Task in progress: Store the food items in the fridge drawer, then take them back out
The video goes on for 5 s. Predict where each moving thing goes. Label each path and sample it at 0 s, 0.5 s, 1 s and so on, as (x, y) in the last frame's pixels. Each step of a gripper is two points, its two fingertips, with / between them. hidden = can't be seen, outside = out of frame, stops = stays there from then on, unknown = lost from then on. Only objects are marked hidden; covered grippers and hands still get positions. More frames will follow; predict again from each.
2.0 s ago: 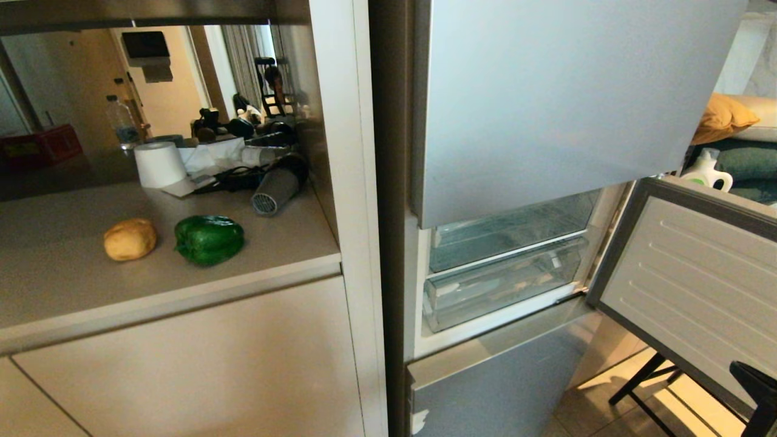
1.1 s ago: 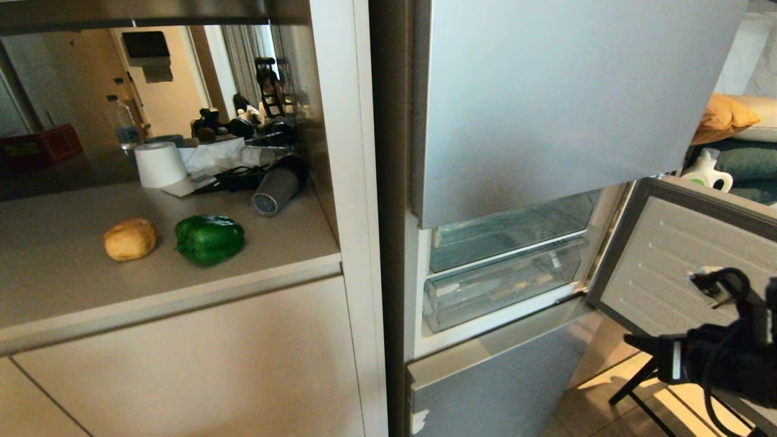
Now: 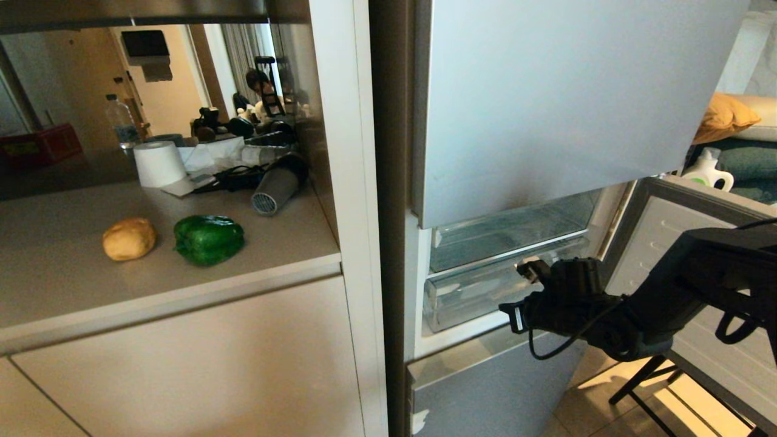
robot's right gripper: (502, 303)/(503, 303) (498, 298)/(499, 297) (494, 290)/(494, 290) (490, 284)/(490, 284) (505, 297)/(506, 297) (560, 310)/(561, 309) (669, 317)/(671, 317) outside outside stops

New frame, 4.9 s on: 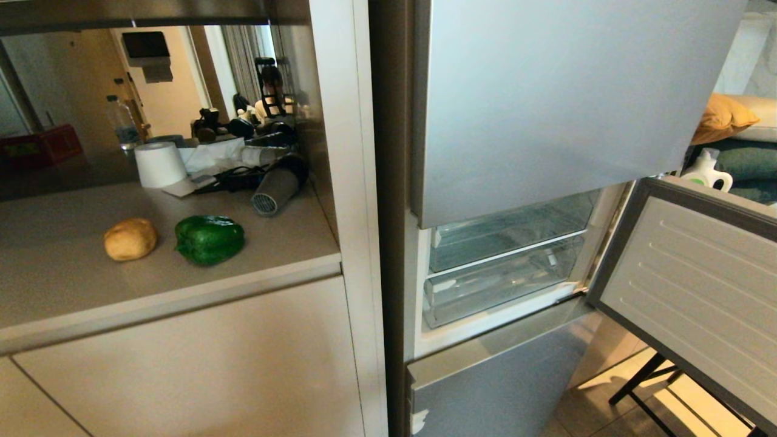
clear plastic fridge drawer with tape: (503, 280) (503, 280) (503, 280) (503, 280) (475, 279) (383, 279) (353, 279) stops
small silver fridge door with tape: (711, 300) (711, 300) (711, 300) (711, 300) (688, 296) (622, 274) (600, 267) stops

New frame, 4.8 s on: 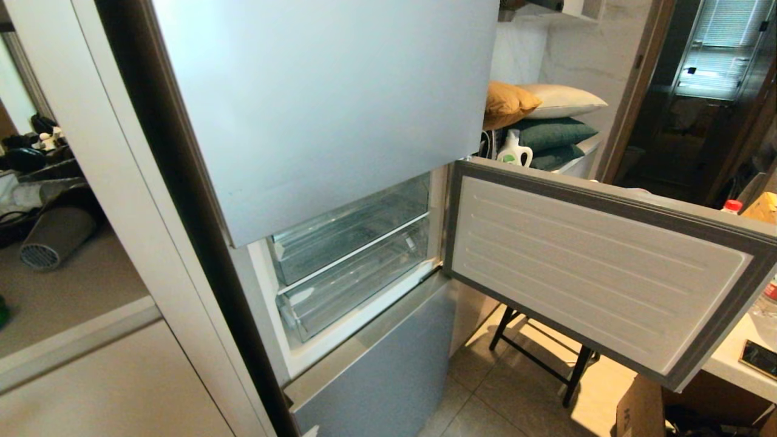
small silver fridge door with tape: (601, 266) (601, 266) (601, 266) (601, 266) (601, 266) (603, 278) (574, 295) (543, 311) (506, 322) (456, 316) (407, 310)
robot's right gripper: outside outside outside outside (767, 264)/(767, 265) (757, 275)/(758, 275) (713, 287)/(714, 288) (671, 309)/(672, 310) (617, 332)/(617, 331) (547, 318)/(547, 317) (438, 291)/(439, 291)

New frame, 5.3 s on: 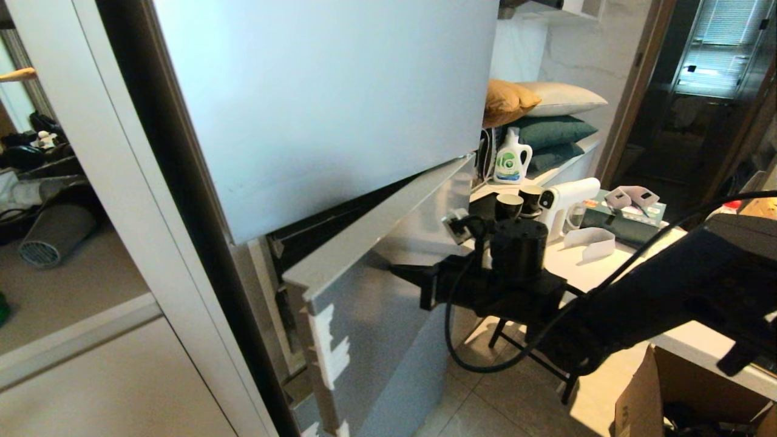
small silver fridge door with tape: (375, 303) (362, 272) (362, 272) (362, 272) (362, 272) (362, 272) (362, 272) (377, 271) (440, 270) (560, 282) (648, 307)
robot's right gripper: (392, 267)/(393, 267) (378, 280)/(379, 280) (466, 279)/(467, 278) (759, 353)/(760, 352) outside outside stops

